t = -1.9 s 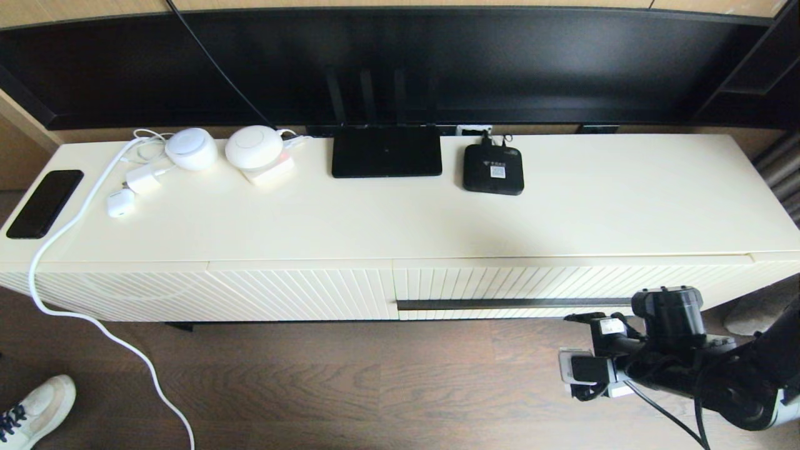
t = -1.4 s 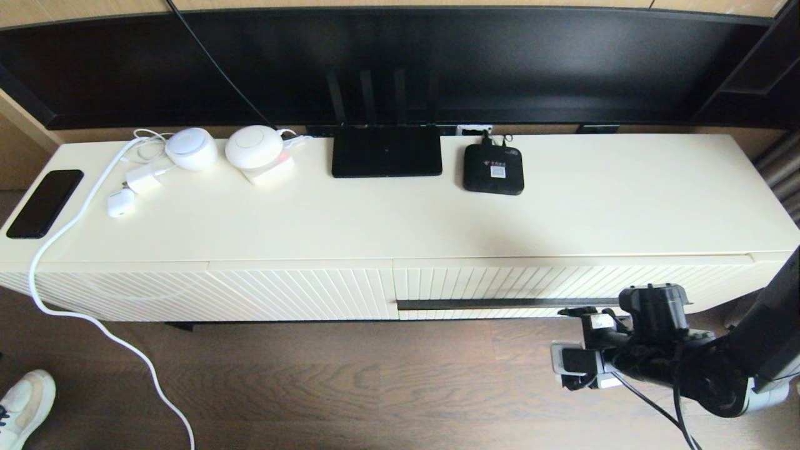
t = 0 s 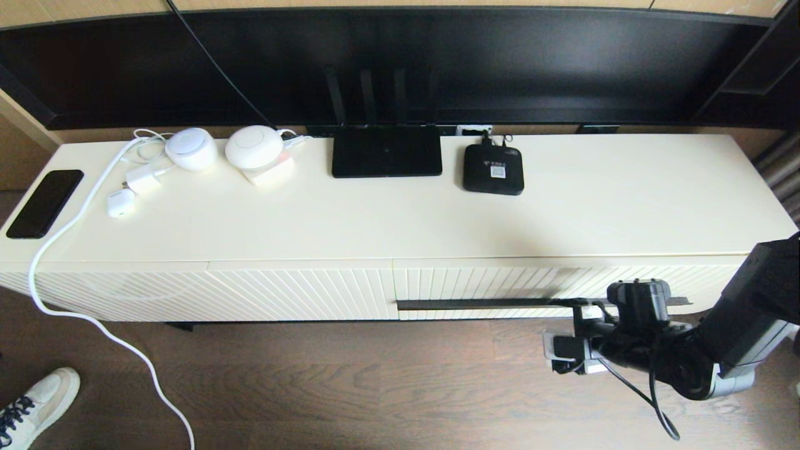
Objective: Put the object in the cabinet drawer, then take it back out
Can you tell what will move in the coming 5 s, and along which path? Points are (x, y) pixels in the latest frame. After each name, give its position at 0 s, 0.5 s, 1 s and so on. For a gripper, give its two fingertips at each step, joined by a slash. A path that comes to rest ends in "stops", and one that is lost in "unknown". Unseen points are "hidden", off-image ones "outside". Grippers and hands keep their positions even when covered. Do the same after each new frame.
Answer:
cream drawer with black handle: (558, 254) (561, 266) (564, 276) stops
robot's right gripper: (557, 358)/(554, 305) (565, 376)/(560, 321) (579, 396)/(572, 336) (614, 423)/(601, 351) outside/(663, 382) (669, 390)/(704, 345) (648, 320)/(649, 320) (619, 299)/(620, 299) (602, 290)/(603, 290) (594, 284)/(595, 284) (588, 283)/(590, 283)

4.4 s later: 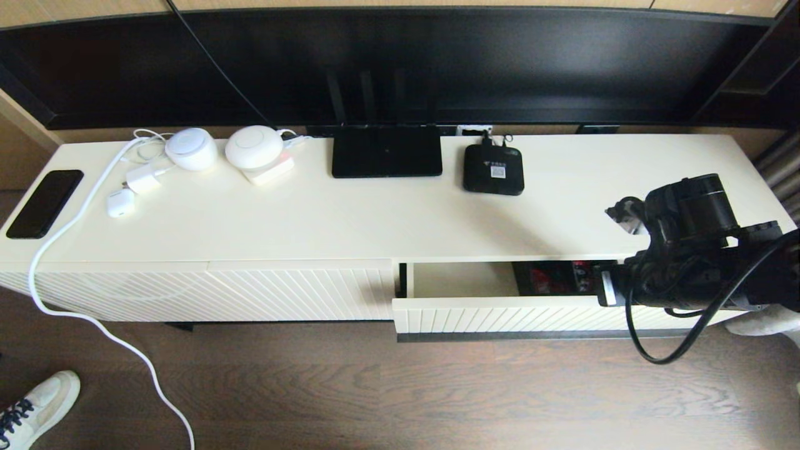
cream drawer with black handle: (564, 276) (564, 276) (567, 287) (570, 299) (574, 312) (577, 327) (580, 342) stops
black organizer box: (566, 265) (566, 265) (568, 279) (571, 294) (575, 309) (579, 324) (583, 340) (585, 346) stops
robot's right gripper: (596, 285)/(597, 284) (588, 279)/(589, 279) (599, 306)/(600, 306) (608, 333)/(609, 333) (617, 376)/(618, 375) (635, 423)/(636, 423) (625, 405)/(626, 405) (626, 359)/(628, 358) (603, 361)/(643, 354) (590, 380)/(644, 369) (575, 374)/(634, 368)

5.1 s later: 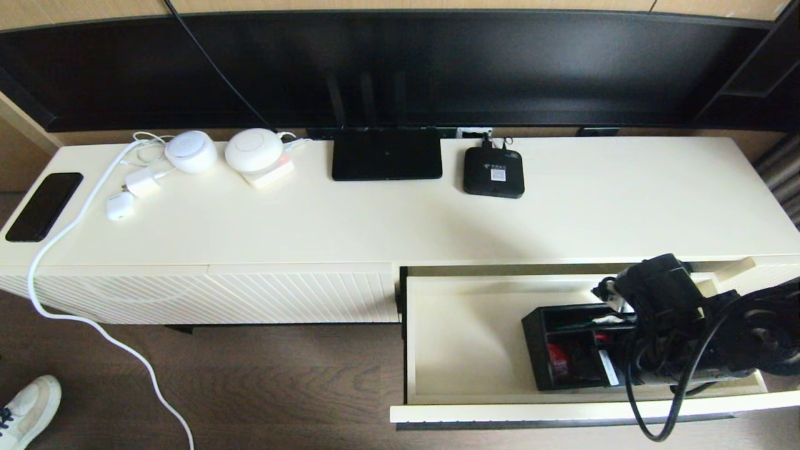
cream drawer with black handle: (581, 347) (581, 347) (581, 347) (581, 347) (581, 347) (581, 347) (581, 347) (581, 347) (581, 347) (579, 339) (577, 332)
black organizer box: (585, 346) (585, 346) (585, 346) (585, 346) (586, 346) (589, 345) (592, 343) (595, 344) (595, 347) (590, 338) (587, 330)
robot's right gripper: (573, 374)/(632, 368) (568, 375)/(627, 372) (568, 379)/(627, 374) (582, 380)/(612, 377) (598, 381)/(600, 381) (605, 372)/(608, 372) (614, 368)/(616, 368) (615, 357)/(617, 357) (613, 363)/(616, 363) (599, 349)/(601, 349) (601, 356)/(603, 356)

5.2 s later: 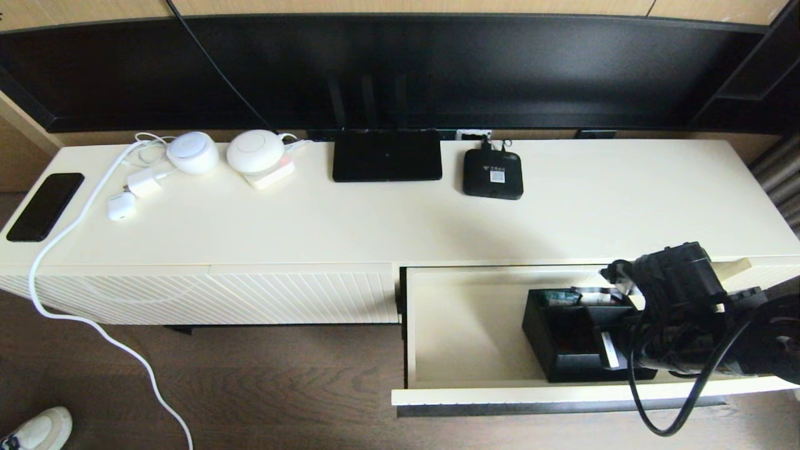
black organizer box: (589, 335) (592, 349) stops
robot's right gripper: (603, 360)/(605, 360) (593, 376)/(624, 371) (586, 378)/(634, 371) (578, 354)/(634, 347) (574, 359)/(632, 350) (574, 352)/(633, 339) (564, 360)/(622, 348) (562, 368)/(621, 357) (562, 368)/(622, 361) (564, 374)/(625, 366) (570, 371)/(614, 367)

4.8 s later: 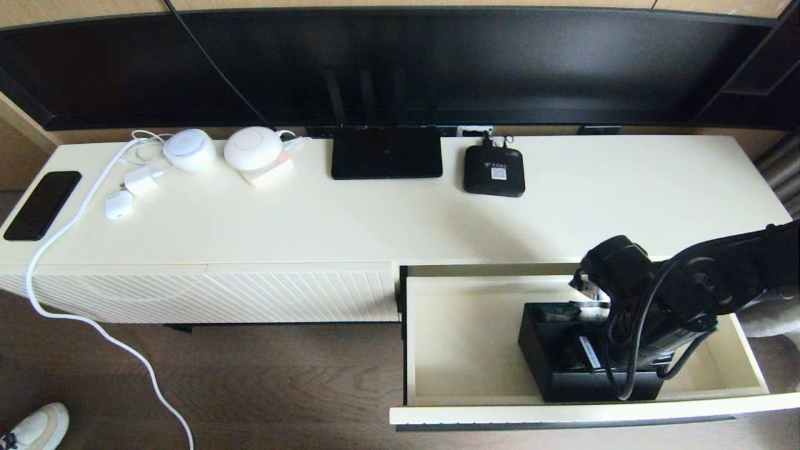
black organizer box: (591, 351) (592, 351) (593, 350) (598, 341) (615, 333) (650, 327) (669, 275) (650, 223) (627, 212) (615, 204) (611, 204)
robot's right gripper: (562, 373)/(623, 367) (581, 370)/(602, 368) (590, 370)/(593, 370) (596, 358)/(600, 357) (609, 352)/(613, 351) (643, 345)/(648, 345) (677, 298)/(682, 298) (647, 243)/(651, 243) (618, 225)/(622, 225) (610, 217)/(614, 217) (597, 213)/(617, 214)

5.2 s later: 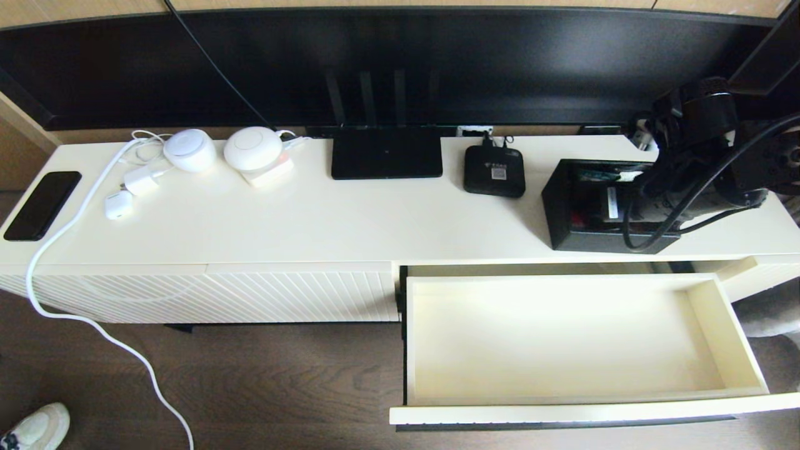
cream drawer with black handle: (581, 349) (581, 349) (581, 349) (581, 349) (581, 349) (581, 347) (575, 322) (567, 289) (562, 271) (559, 262) (558, 257)
robot's right gripper: (590, 212)/(625, 213) (616, 236)/(675, 228) (684, 344)/(685, 343) outside outside (605, 431)/(605, 430) (586, 391)/(586, 390) (576, 332)/(576, 331) (566, 307)/(567, 306) (554, 292)/(555, 291) (548, 297)/(549, 296)

